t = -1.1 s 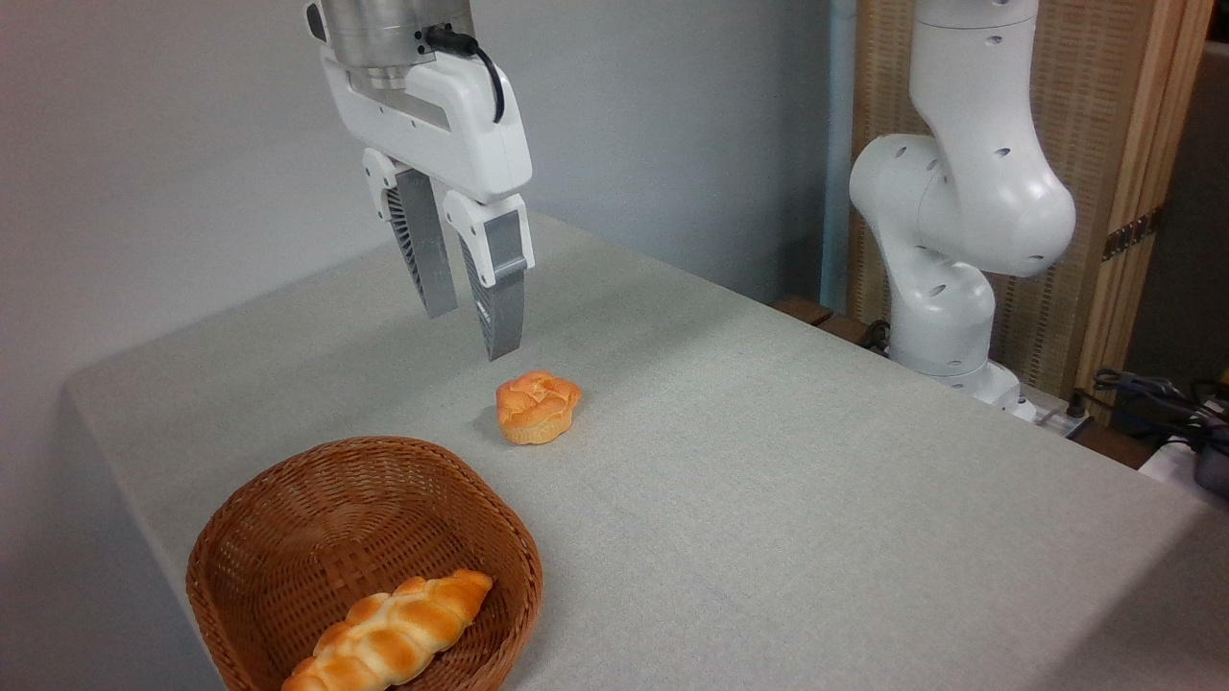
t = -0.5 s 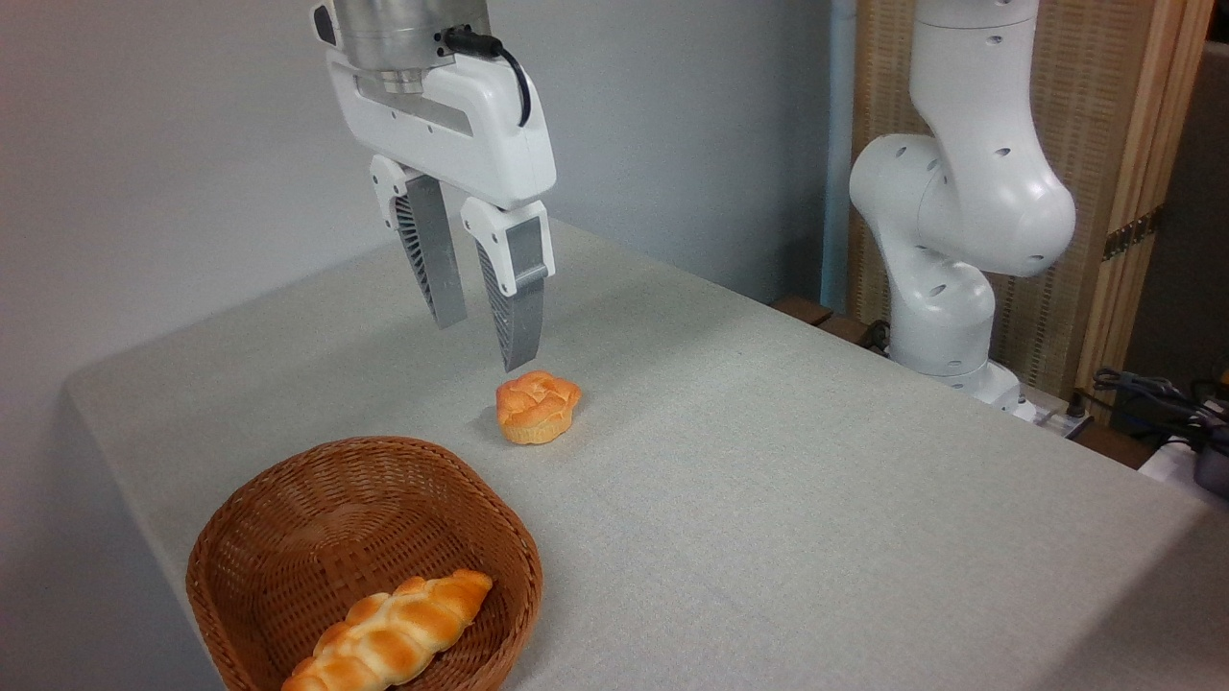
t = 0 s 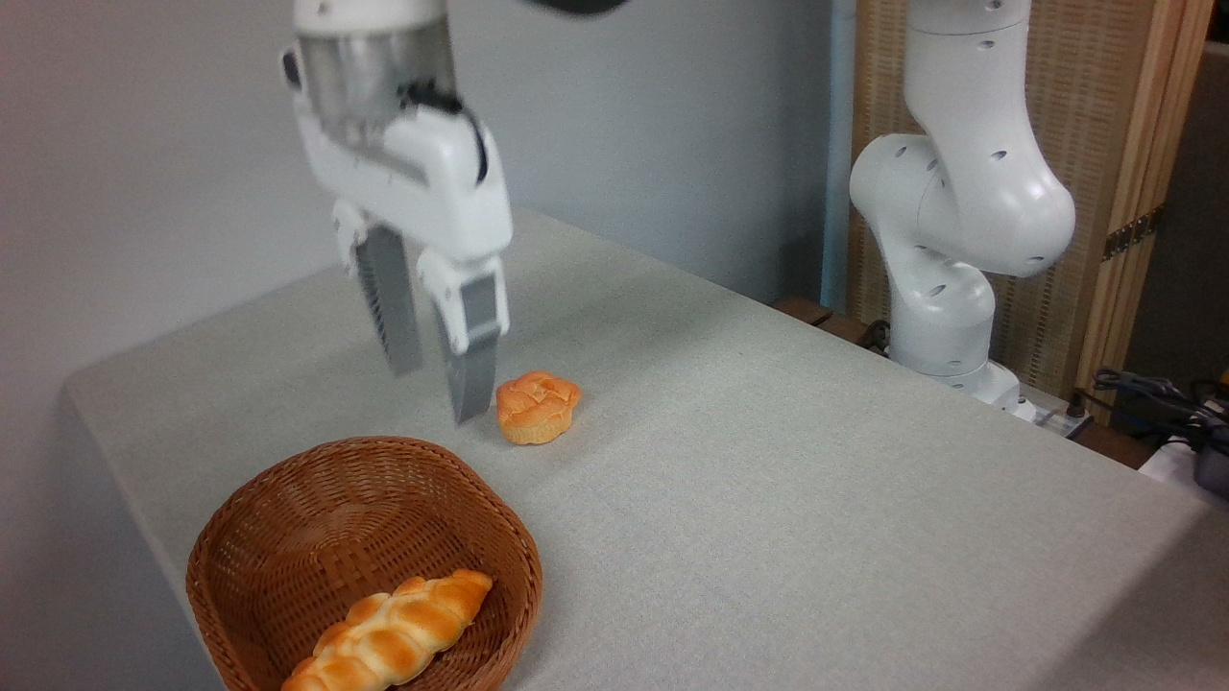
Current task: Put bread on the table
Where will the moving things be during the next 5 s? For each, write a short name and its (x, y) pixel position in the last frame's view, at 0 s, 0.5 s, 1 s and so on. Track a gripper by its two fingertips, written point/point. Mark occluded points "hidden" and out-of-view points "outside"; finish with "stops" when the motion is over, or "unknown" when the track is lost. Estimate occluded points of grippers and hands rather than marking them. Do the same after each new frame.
braided bread loaf: (386, 635) (386, 635) (386, 635) (386, 635) (386, 635) (385, 627) (384, 616) (446, 447) (605, 423) (646, 458) (651, 469)
robot gripper: (405, 369)/(472, 417) (348, 553)/(423, 599) (334, 605)/(409, 653) (334, 617)/(407, 665) (339, 623)/(412, 674) (347, 611)/(408, 654) (355, 595)/(401, 628) (421, 432)/(462, 456) (575, 413)/(611, 435) (614, 448)/(655, 472) (614, 455)/(666, 487)

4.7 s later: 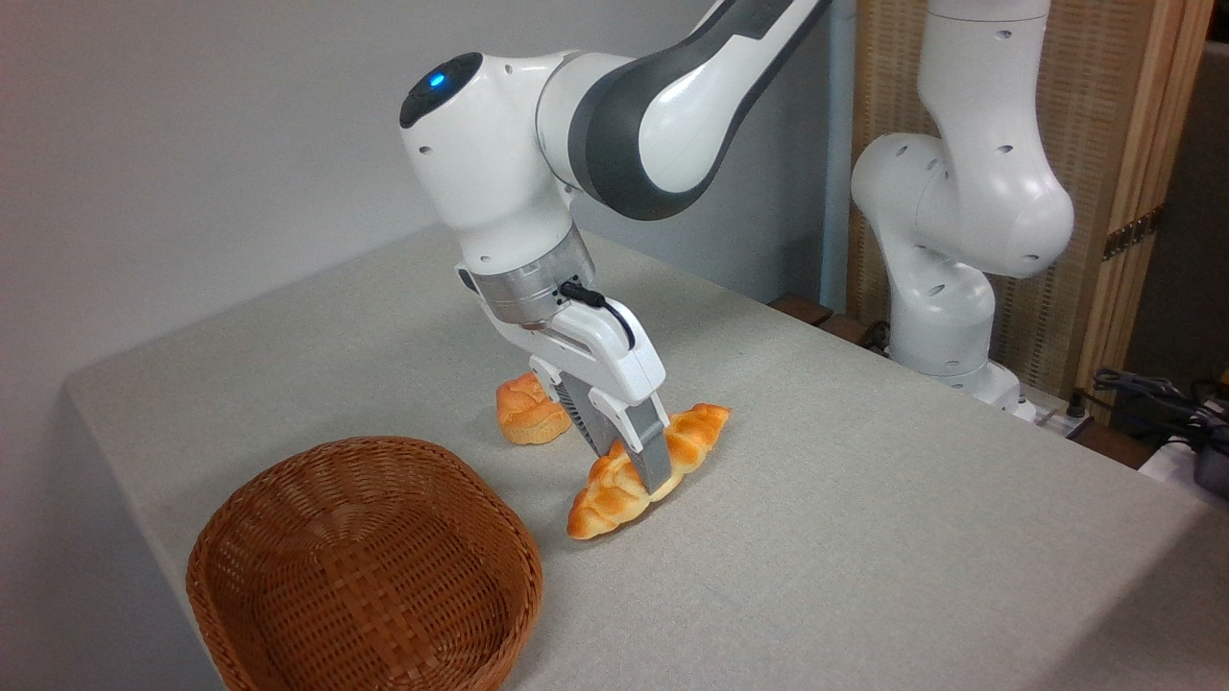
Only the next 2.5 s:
robot gripper: (614, 461)/(659, 486) (614, 451)/(670, 488) (613, 451)/(673, 486) (511, 345)/(577, 383) (447, 300)/(513, 340) (441, 309)/(507, 347)

